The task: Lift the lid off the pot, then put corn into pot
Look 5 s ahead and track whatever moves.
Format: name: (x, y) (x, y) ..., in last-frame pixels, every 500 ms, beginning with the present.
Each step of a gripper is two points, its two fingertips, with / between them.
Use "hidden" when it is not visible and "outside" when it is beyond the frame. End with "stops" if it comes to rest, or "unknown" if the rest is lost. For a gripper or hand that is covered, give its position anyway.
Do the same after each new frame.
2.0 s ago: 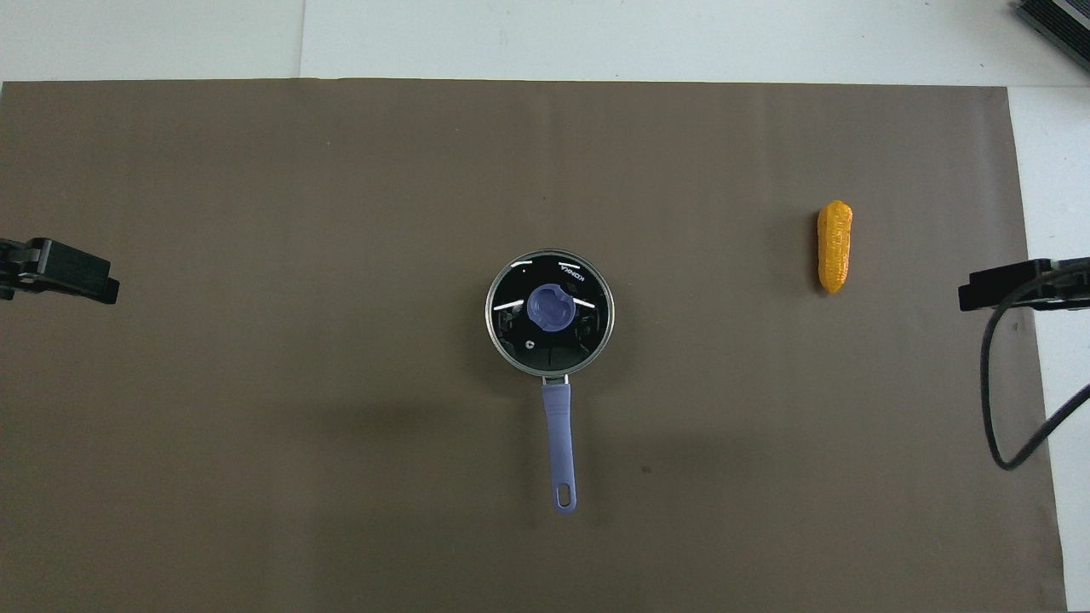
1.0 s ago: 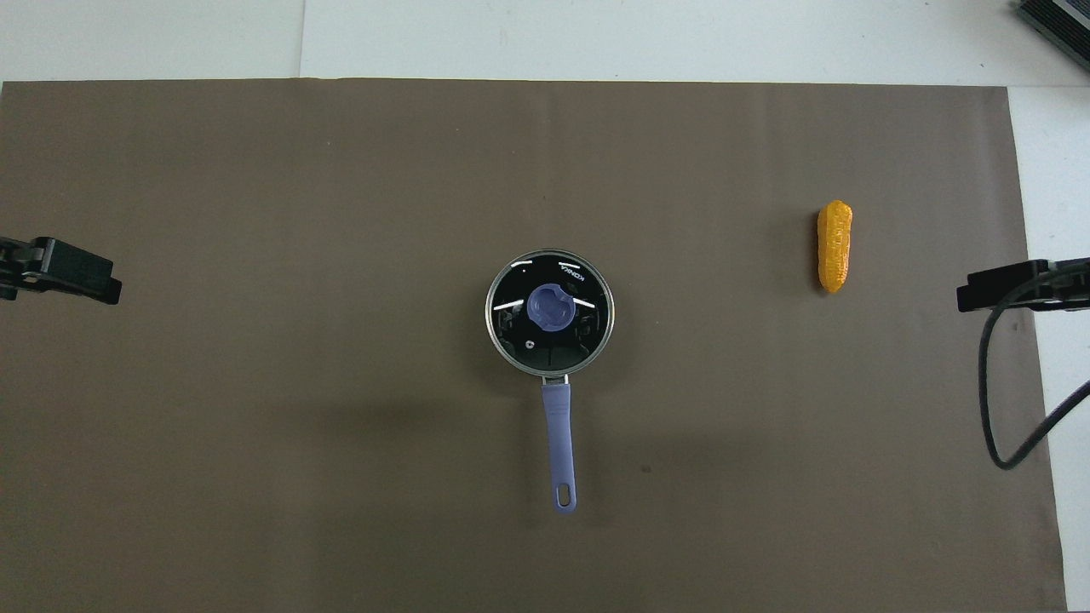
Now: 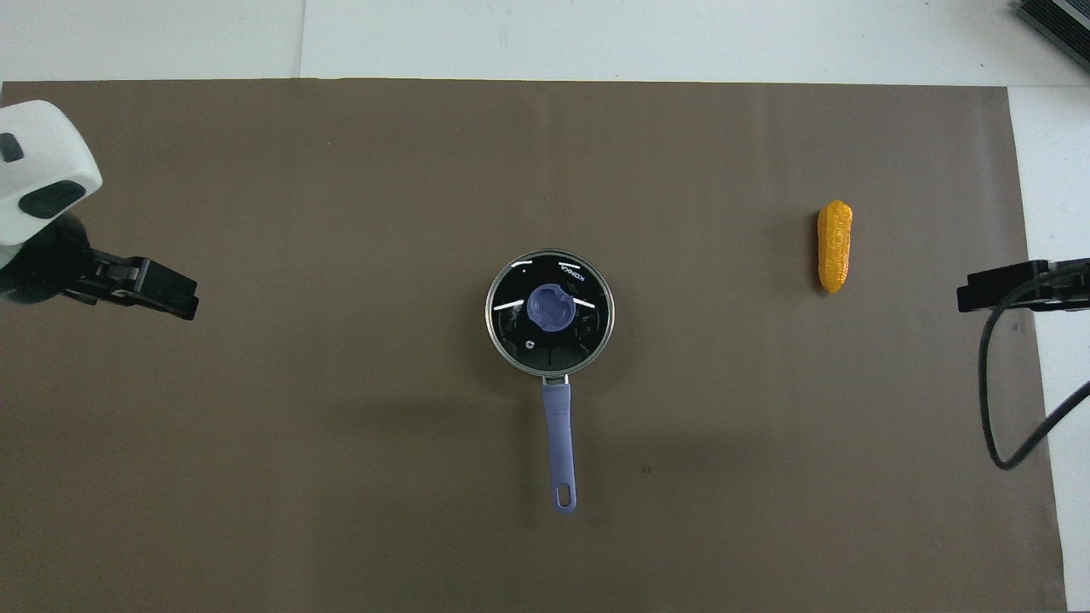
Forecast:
glass lid with blue knob: (550, 313) (550, 313) (550, 313) (550, 313) (550, 313) (550, 313) (550, 313) (550, 313) (549, 310) (530, 294) (436, 262)
robot's left gripper: (184, 307)/(92, 294) (309, 313)/(226, 287) (417, 309)/(340, 284) (507, 320)/(437, 303) (554, 306)/(484, 297) (573, 305)/(505, 298) (581, 307)/(515, 301) (580, 304)/(517, 300) (572, 301)/(527, 300) (558, 283)/(509, 283) (447, 242)/(392, 243)
robot's right gripper: (1065, 298)/(965, 299) (1066, 298)/(966, 299) (1066, 299)/(966, 299) (1069, 299)/(969, 299) (1068, 300)/(969, 300) (1068, 300)/(968, 300) (1069, 300)/(969, 301) (1071, 309)/(970, 309) (1044, 276)/(949, 276) (942, 209)/(869, 207) (882, 213)/(822, 210)

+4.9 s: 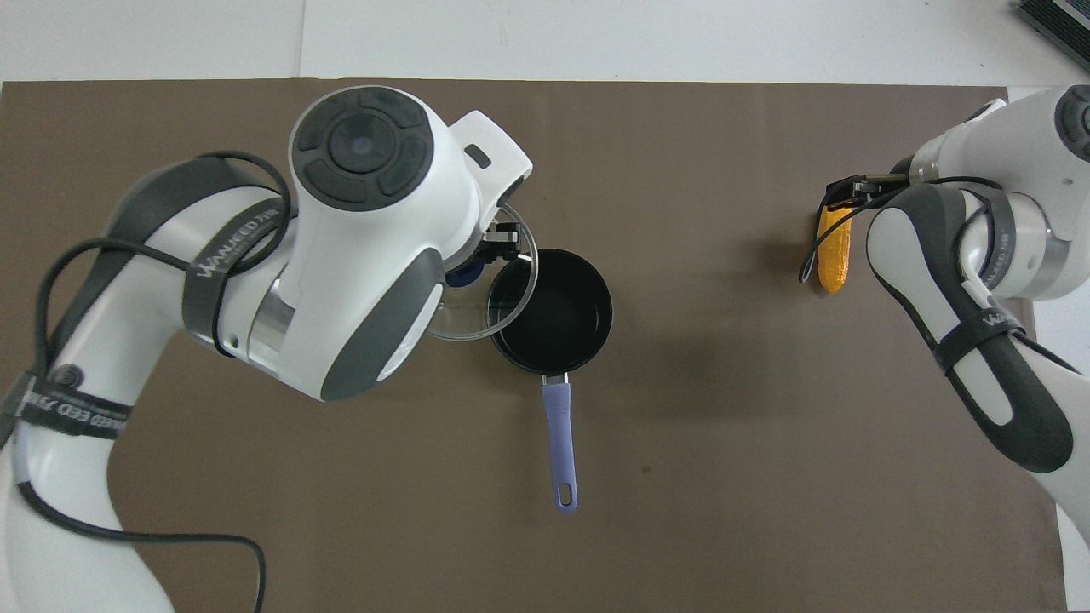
glass lid with blue knob: (463, 267) (342, 245) (236, 261) (165, 295) (147, 336) (154, 368) (174, 379) (184, 385) stops
yellow corn cob: (835, 245) (835, 245) (841, 246) (863, 242) (854, 250) (752, 270) (653, 292) (577, 309) (549, 318) stops
robot's left gripper: (477, 250)/(423, 250) (363, 230)/(306, 229) (254, 241)/(195, 239) (168, 274)/(108, 271) (155, 331)/(101, 330) (161, 356)/(113, 357) (184, 374)/(140, 377) (194, 368)/(130, 371) (177, 326)/(106, 328) (207, 298)/(128, 298) (154, 296)/(65, 296)
robot's right gripper: (893, 208)/(831, 205) (867, 225)/(810, 221) (851, 231)/(818, 229) (871, 226)/(844, 225) (878, 229)/(846, 231) (762, 252)/(730, 253) (646, 278)/(615, 278) (589, 285)/(559, 285) (561, 296)/(533, 296) (564, 306)/(537, 307) (571, 298)/(544, 298)

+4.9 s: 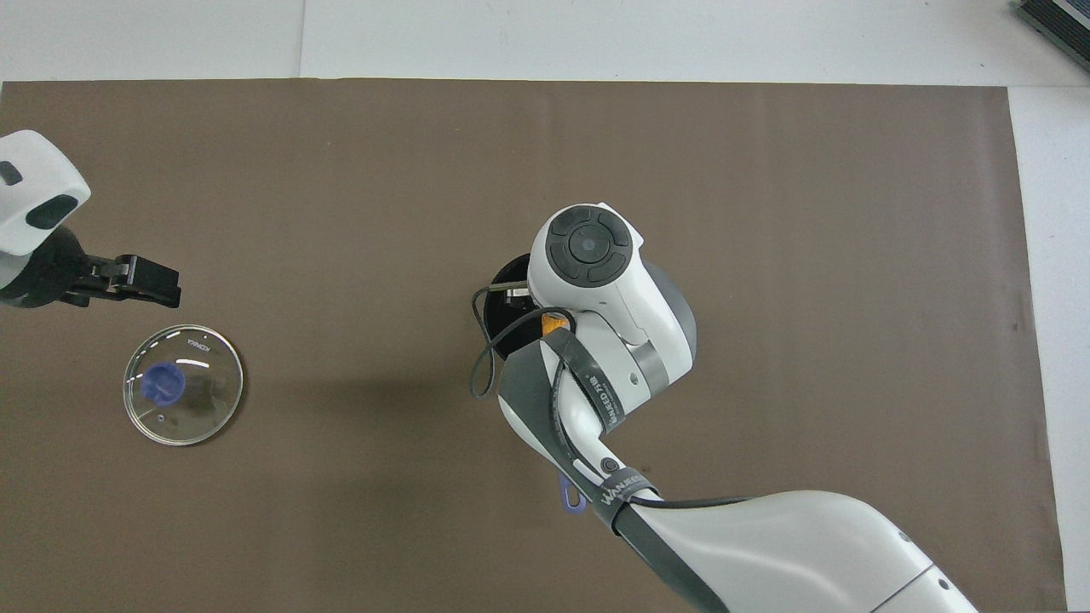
robot's left gripper: (169, 296)/(83, 296) (126, 298)/(30, 297) (117, 311)/(21, 309) (106, 297)/(7, 292) stops
robot's right gripper: (571, 300)/(544, 301) (556, 296)/(529, 296) (563, 304)/(525, 304) (595, 273)/(532, 270) (753, 246)/(676, 235) (890, 290)/(802, 283) (991, 304)/(901, 295) (1060, 294)/(962, 284) outside/(1005, 297) outside/(1005, 301) outside/(1006, 307)

